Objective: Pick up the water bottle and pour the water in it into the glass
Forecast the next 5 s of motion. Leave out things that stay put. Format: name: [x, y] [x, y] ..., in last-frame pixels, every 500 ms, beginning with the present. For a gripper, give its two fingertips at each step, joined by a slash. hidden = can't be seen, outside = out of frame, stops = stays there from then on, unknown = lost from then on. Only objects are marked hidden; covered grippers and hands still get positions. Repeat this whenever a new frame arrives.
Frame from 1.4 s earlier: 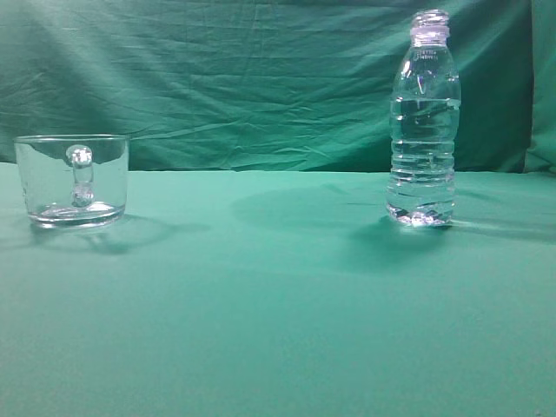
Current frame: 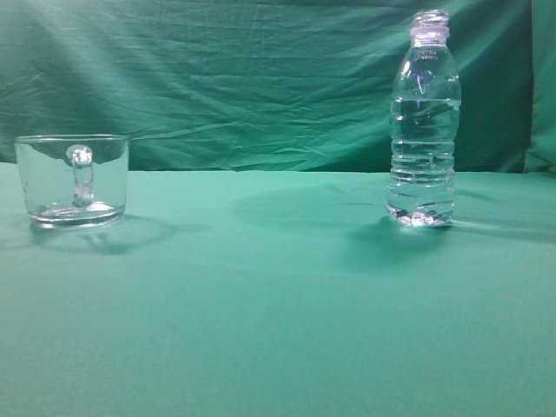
robot's right gripper: outside outside outside outside outside [498, 18]/[553, 47] [447, 90]/[499, 111] [423, 121]/[470, 137] [382, 136]/[427, 148] [391, 146]/[423, 152] [395, 148]/[420, 152]

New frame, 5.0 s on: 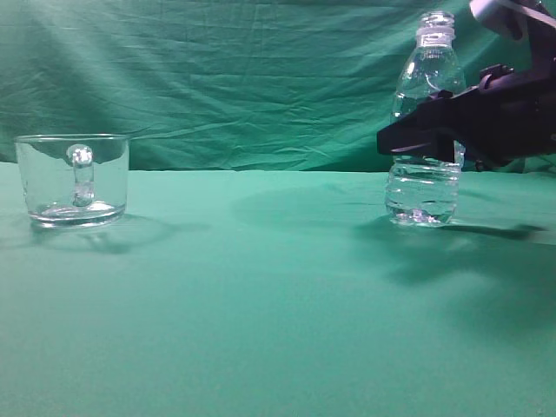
clear plastic water bottle: [427, 123] [431, 120] [434, 116] [415, 98] [348, 66] [258, 56] [197, 82] [170, 96] [166, 100] [167, 103] [177, 103]
robot's right gripper: [395, 148]/[420, 152] [395, 148]/[420, 153] [395, 149]/[421, 152] [394, 118]/[418, 116] [314, 94]/[337, 85] [234, 88]/[257, 76] [183, 125]/[202, 107] [167, 132]/[178, 107] [176, 139]/[175, 109] [176, 140]/[173, 110] [190, 138]/[185, 107]

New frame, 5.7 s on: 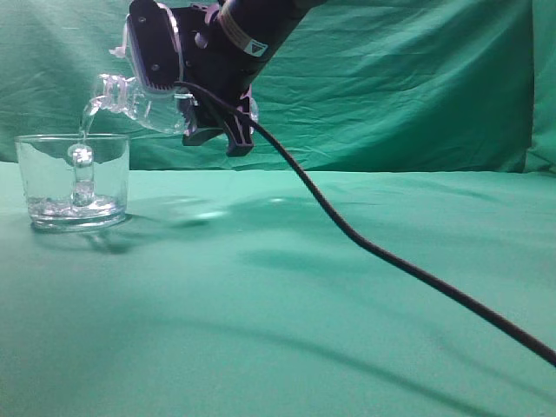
clear plastic water bottle: [180, 104] [182, 104] [186, 102] [181, 97] [203, 75] [271, 23] [351, 4] [437, 4] [507, 11] [525, 21] [513, 45]
robot's right gripper: [192, 138]/[183, 107] [198, 136]/[189, 106] [199, 134]/[189, 104] [186, 136]/[184, 106] [185, 97]/[205, 79] [232, 18]/[261, 10] outside outside outside outside [492, 14]/[533, 10]

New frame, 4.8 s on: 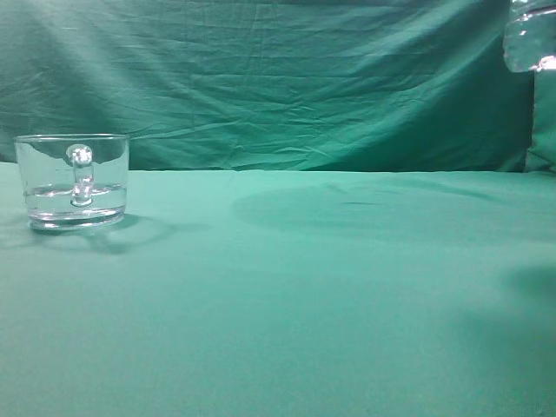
clear plastic water bottle: [533, 28] [492, 63] [450, 99] [432, 119] stops
robot's right gripper: outside [455, 81]/[494, 75] [402, 143]/[437, 142] [388, 151]/[443, 149] [381, 130]/[443, 130] [430, 78]/[499, 79] outside outside stops

